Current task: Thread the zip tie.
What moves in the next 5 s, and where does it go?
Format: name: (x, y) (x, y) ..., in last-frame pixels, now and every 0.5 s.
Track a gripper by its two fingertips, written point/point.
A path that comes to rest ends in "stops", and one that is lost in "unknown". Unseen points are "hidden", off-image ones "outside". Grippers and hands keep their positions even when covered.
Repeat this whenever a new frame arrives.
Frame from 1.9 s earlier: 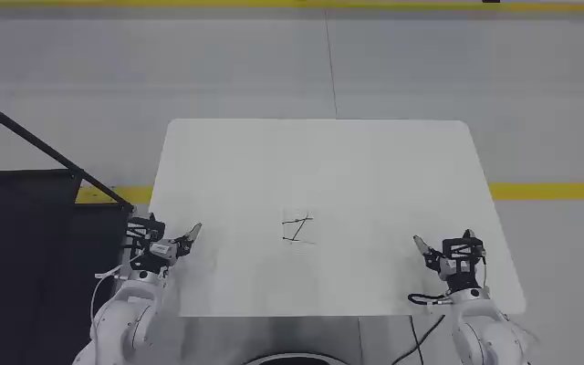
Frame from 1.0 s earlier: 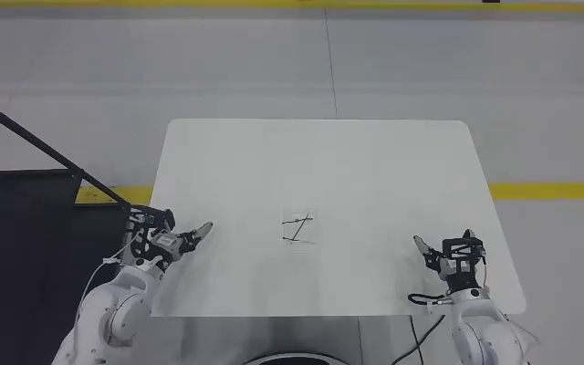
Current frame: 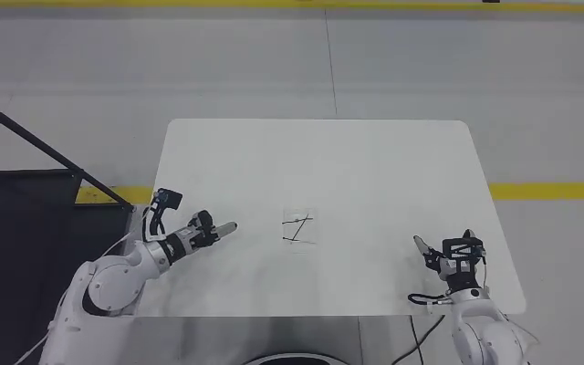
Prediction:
robot's left gripper: (208, 217)/(237, 226) (236, 227)/(253, 225) (245, 230)/(263, 226) (257, 232)/(278, 226) (270, 228)/(281, 224) (274, 226)/(284, 221) (278, 224)/(287, 220) (281, 221)/(287, 218) (283, 220)/(288, 218) (286, 220)/(286, 219) (283, 214)/(284, 214)

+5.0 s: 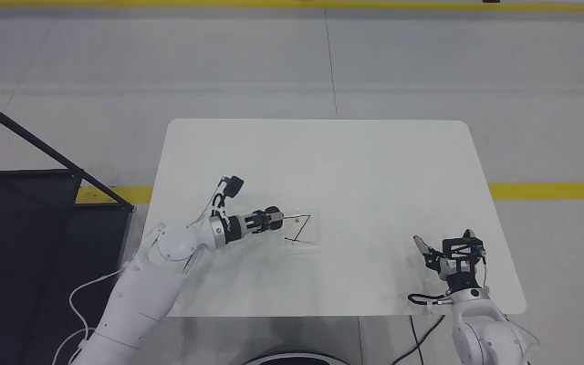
black zip tie: (295, 217) (295, 203) (296, 202) (303, 211) (306, 215) (309, 220) (315, 229) (319, 234) (320, 237) stops
robot's left gripper: (283, 214)/(284, 214) (280, 200)/(280, 200) (281, 200)/(281, 200) (284, 204)/(284, 204) (289, 210)/(289, 210) (299, 221)/(299, 222) (302, 226)/(302, 226) (305, 228)/(305, 228) stops
robot's right gripper: (411, 239)/(469, 232) (411, 239)/(469, 232) (411, 239)/(469, 232) (379, 247)/(420, 220) (359, 257)/(385, 223) (352, 279)/(348, 235) (353, 273)/(344, 235) (340, 257)/(333, 232) (332, 246)/(329, 235) (330, 243)/(328, 236) (329, 239)/(329, 239)

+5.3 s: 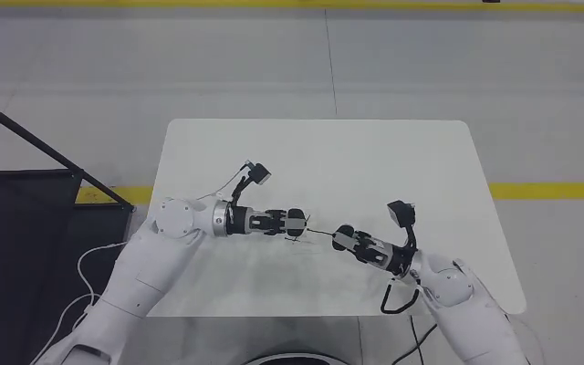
black zip tie: (328, 234) (337, 215) (337, 213) (338, 202) (334, 203) stops
robot's left gripper: (306, 222)/(307, 224) (297, 202)/(293, 209) (297, 202)/(294, 209) (309, 196)/(309, 213) (327, 197)/(332, 210) (328, 194)/(333, 202) (331, 193)/(334, 198) (334, 194)/(336, 199) stops
robot's right gripper: (333, 235)/(333, 235) (343, 219)/(343, 219) (341, 219)/(341, 219) (345, 206)/(345, 206) (340, 207)/(340, 207) stops

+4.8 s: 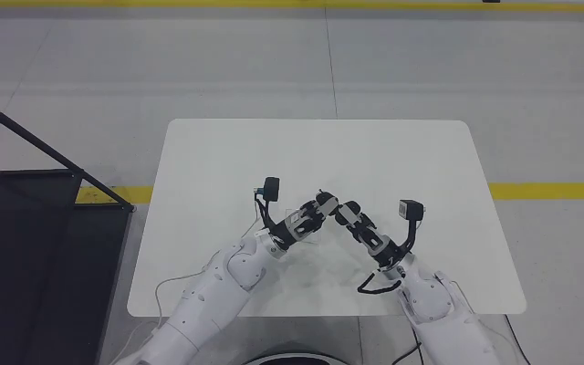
black zip tie: (334, 203) (332, 200) (328, 197) (325, 199) (307, 201) (272, 203) (253, 203) (245, 200) (237, 196) stops
robot's left gripper: (337, 197)/(337, 198) (336, 196)/(336, 196) (329, 191)/(329, 191) (331, 198)/(331, 198) (310, 191)/(310, 191) (268, 193)/(268, 193) (259, 203)/(259, 203) (251, 193)/(251, 193) (234, 190)/(234, 190) stops
robot's right gripper: (340, 205)/(340, 205) (339, 206)/(339, 206) (343, 210)/(342, 205) (354, 216)/(352, 207) (357, 218)/(356, 207) (305, 242)/(343, 212) (300, 244)/(341, 215) (279, 254)/(330, 218) (269, 253)/(297, 226) (276, 245)/(295, 228) (277, 244)/(293, 229)

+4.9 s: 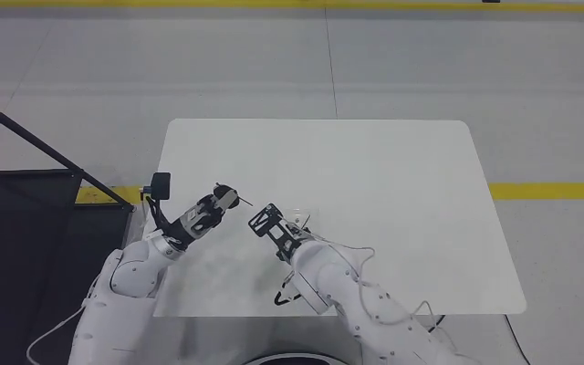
black zip tie: (235, 194) (233, 193) (232, 193) (238, 195) (255, 202) (258, 203) (273, 214) (285, 224) (289, 233) (290, 241) (289, 244)
black zip tie: hidden hidden hidden hidden hidden (291, 215) (281, 222) (281, 243) (281, 246) (285, 245) (287, 244)
robot's left gripper: (236, 189)/(236, 190) (234, 188)/(234, 188) (233, 188)/(233, 188) (235, 188)/(235, 188) (257, 197)/(257, 197) (261, 198)/(261, 198) (278, 208)/(278, 209) (292, 222)/(292, 222) (294, 228)/(294, 228) (298, 242)/(298, 243) (294, 243)/(294, 243)
robot's right gripper: (278, 243)/(293, 229) (278, 241)/(291, 228) (283, 234)/(286, 231) (290, 215)/(290, 215) (289, 209)/(289, 208) (287, 215)/(288, 215) (275, 222)/(276, 221) (276, 251)/(277, 251) (279, 249)/(280, 248) (281, 245)/(282, 244) (284, 245)/(285, 245)

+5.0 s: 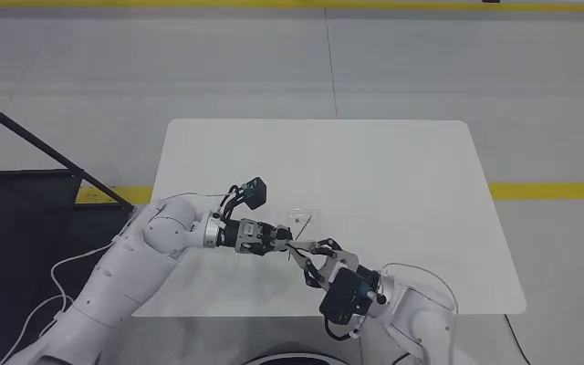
black zip tie: (287, 244) (286, 243) (286, 240) (287, 237) (291, 232) (297, 227) (298, 226) (298, 228) (297, 231) (289, 245) (283, 256)
robot's right gripper: (284, 245)/(285, 245) (283, 246)/(283, 245) (284, 242)/(284, 242) (285, 240)/(285, 239) (289, 232)/(290, 232) (297, 223)/(298, 223) (299, 221)/(299, 221) (302, 220)/(303, 220) (295, 230)/(295, 230) (282, 251)/(282, 250) (277, 264)/(277, 264)

